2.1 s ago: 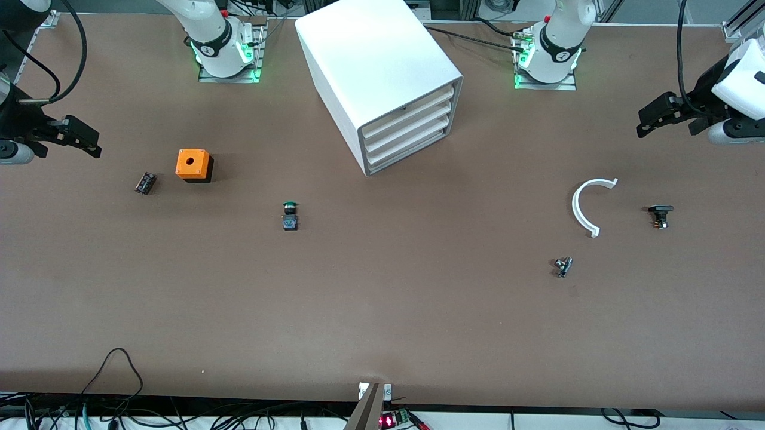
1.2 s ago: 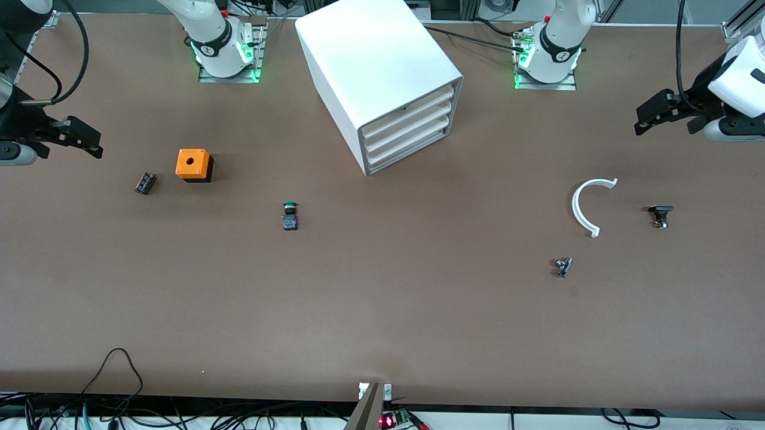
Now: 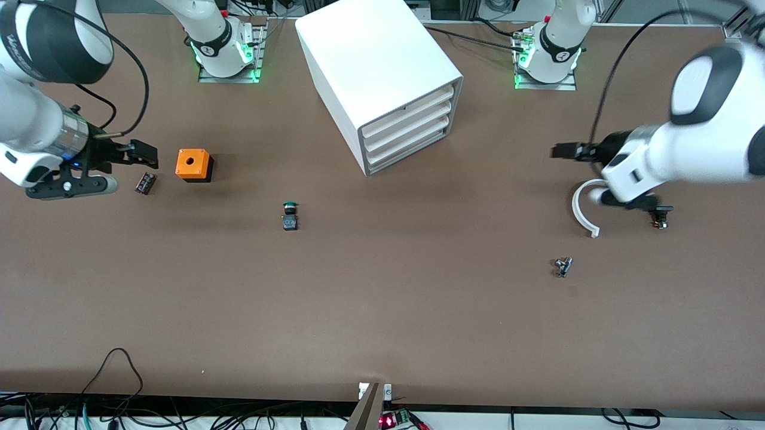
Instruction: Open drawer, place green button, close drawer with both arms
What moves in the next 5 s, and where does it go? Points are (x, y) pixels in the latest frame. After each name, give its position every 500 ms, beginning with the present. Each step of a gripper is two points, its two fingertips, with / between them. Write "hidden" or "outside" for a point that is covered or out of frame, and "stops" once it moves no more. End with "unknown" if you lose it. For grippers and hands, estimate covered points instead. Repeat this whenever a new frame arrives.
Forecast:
green push button: (290, 216) (290, 216) (290, 216) (290, 216) (290, 216) (290, 216) (290, 216) (292, 217) (293, 217) (298, 215) (329, 199)
white drawer: (390, 127) (390, 127) (390, 127) (392, 128) (398, 132) (426, 166) stops
robot's left gripper: (554, 153)/(589, 157) (471, 168)/(492, 170) (428, 142)/(443, 151) (411, 134)/(421, 140) (419, 142)/(424, 145) (454, 190)/(460, 193) (529, 213)/(545, 222) (628, 163)/(666, 181) (640, 127)/(690, 134) (638, 135)/(686, 141) (644, 139)/(693, 145)
robot's right gripper: (112, 169)/(154, 165) (143, 189)/(183, 183) (185, 209)/(221, 203) (224, 221)/(258, 216) (256, 225)/(288, 219) (273, 225)/(304, 218) (273, 224)/(303, 217) (278, 221)/(298, 217) (281, 222)/(294, 219) (283, 231)/(296, 226) (324, 222)/(336, 211)

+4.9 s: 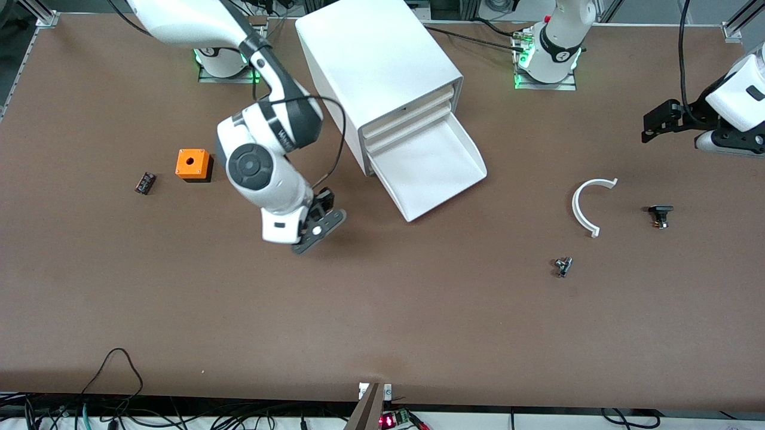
green push button: (322, 199) (372, 193) (409, 172) (414, 168) (415, 166) (415, 166) (415, 166) (415, 166) (415, 166) (399, 147) hidden
white drawer: (426, 166) (426, 166) (426, 166) (426, 166) (426, 166) (426, 166) (426, 166) (425, 166) (424, 165) (401, 139) (390, 127)
robot's left gripper: (644, 139)/(693, 144) (644, 140)/(693, 145) (644, 140)/(693, 145) (644, 141)/(693, 147) (646, 144)/(694, 149) (635, 155)/(681, 160) (540, 209)/(577, 208) (481, 221)/(511, 216) (449, 209)/(478, 201) (418, 171)/(448, 170) (412, 154)/(442, 154)
robot's right gripper: (313, 226)/(325, 215) (383, 195)/(387, 180) (415, 177)/(412, 163) (417, 174)/(413, 162) (427, 179)/(418, 154) (412, 189)/(408, 154) (301, 246)/(333, 217) (250, 221)/(292, 218) (148, 222)/(189, 233) (71, 189)/(116, 201) (60, 184)/(106, 187)

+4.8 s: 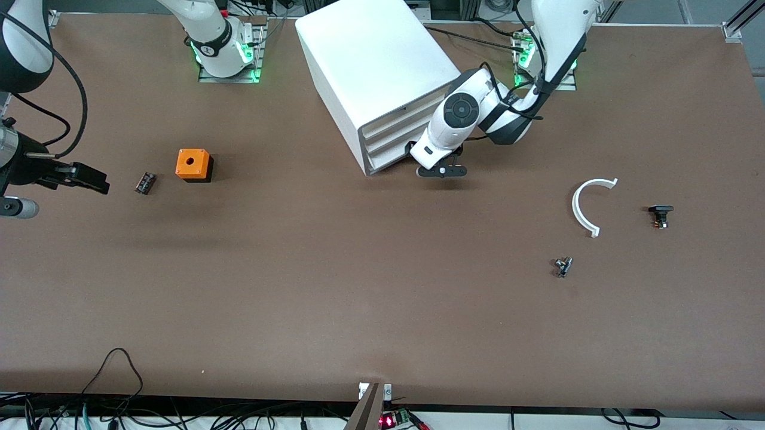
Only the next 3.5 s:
robot's left gripper: (414, 157)/(443, 156) (419, 168)/(450, 167) (499, 189)/(536, 182) (600, 158)/(647, 161) (665, 150)/(717, 156) (652, 144)/(703, 149) stops
robot's right gripper: (59, 185)/(105, 190) (63, 183)/(110, 185) (66, 178)/(113, 180) (67, 169)/(112, 171) (66, 161)/(112, 164) (52, 153)/(100, 156) (50, 145)/(99, 147) (54, 136)/(102, 136)

